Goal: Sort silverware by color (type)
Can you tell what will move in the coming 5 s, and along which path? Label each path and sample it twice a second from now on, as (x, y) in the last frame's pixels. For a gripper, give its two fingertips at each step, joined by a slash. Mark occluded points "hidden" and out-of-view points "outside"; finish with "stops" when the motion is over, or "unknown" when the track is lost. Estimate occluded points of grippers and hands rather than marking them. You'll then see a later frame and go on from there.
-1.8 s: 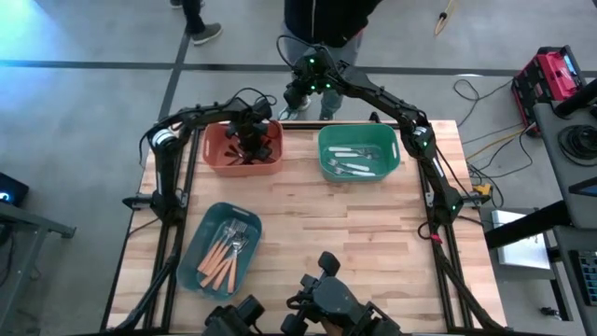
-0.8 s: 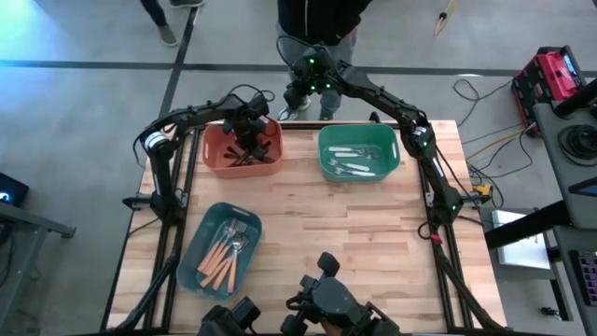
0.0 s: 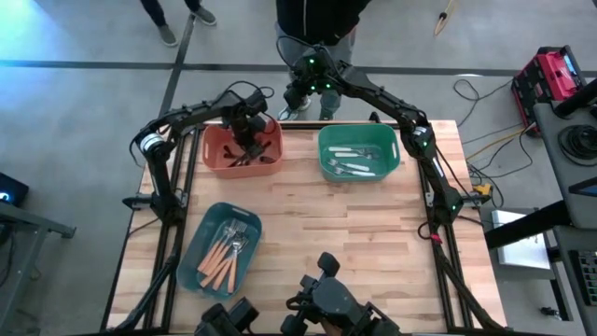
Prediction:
robot's left gripper: (249, 152)/(249, 152) (243, 143)/(243, 143) (244, 142)/(244, 142) (248, 144)/(248, 144) (249, 142)/(249, 144) (251, 134)/(252, 138) (258, 118)/(259, 121) (257, 106)/(258, 109) (247, 128)/(248, 129) (237, 127)/(238, 129) (232, 131)/(233, 133)

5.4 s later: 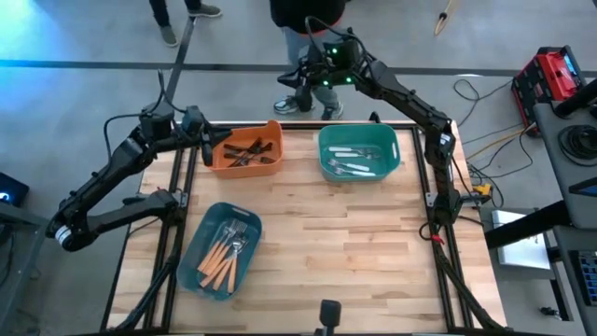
robot's left gripper: (232, 131)/(232, 133) (231, 129)/(232, 131) (230, 128)/(231, 130) (230, 128)/(231, 130) (231, 127)/(231, 129) (232, 129)/(233, 131) (235, 128)/(236, 129) (241, 147)/(242, 148) (239, 145)/(240, 147) stops
robot's right gripper: (280, 80)/(280, 80) (281, 80)/(281, 80) (279, 94)/(279, 94) (290, 97)/(290, 97) (310, 103)/(310, 103) (329, 105)/(329, 105) (331, 106)/(331, 106) (331, 106)/(331, 106) (331, 106)/(331, 106) (334, 101)/(334, 101) (333, 98)/(333, 98)

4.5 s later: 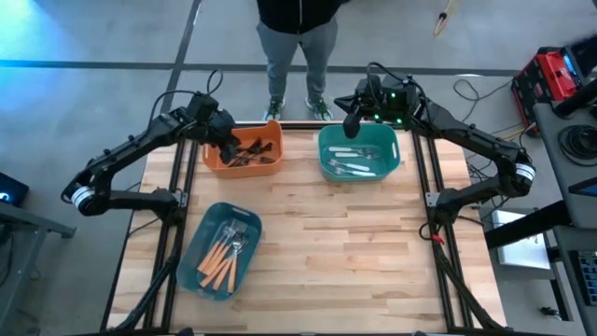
robot's left gripper: (240, 142)/(241, 144) (238, 141)/(239, 143) (232, 140)/(233, 141) (235, 138)/(236, 140) (245, 146)/(246, 146) (248, 147)/(250, 148) (247, 145)/(248, 146) (247, 147)/(248, 149) (253, 153)/(254, 154) stops

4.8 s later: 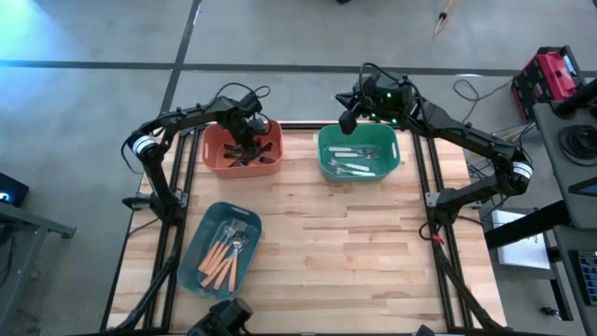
robot's left gripper: (252, 151)/(253, 152) (251, 152)/(252, 154) (252, 146)/(253, 147) (264, 125)/(265, 126) (257, 117)/(258, 118) (248, 110)/(249, 111) (247, 134)/(247, 136) (222, 163)/(221, 165) (217, 172)/(216, 174) (229, 179)/(228, 181) (232, 182)/(231, 184)
robot's right gripper: (336, 97)/(336, 97) (336, 97)/(336, 97) (335, 96)/(335, 96) (325, 114)/(325, 114) (340, 143)/(340, 143) (346, 163)/(346, 163) (358, 172)/(358, 172) (360, 164)/(360, 164) (365, 160)/(365, 160) (368, 168)/(368, 168) (373, 173)/(373, 173)

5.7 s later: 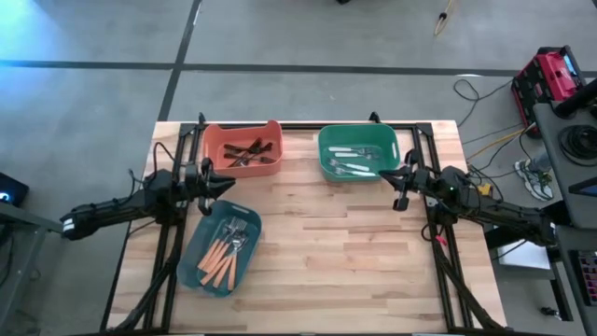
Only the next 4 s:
robot's right gripper: (374, 174)/(374, 174) (374, 175)/(374, 175) (376, 175)/(376, 175) (378, 181)/(378, 181) (376, 203)/(376, 203) (377, 206)/(377, 206) (378, 212)/(378, 212) stops

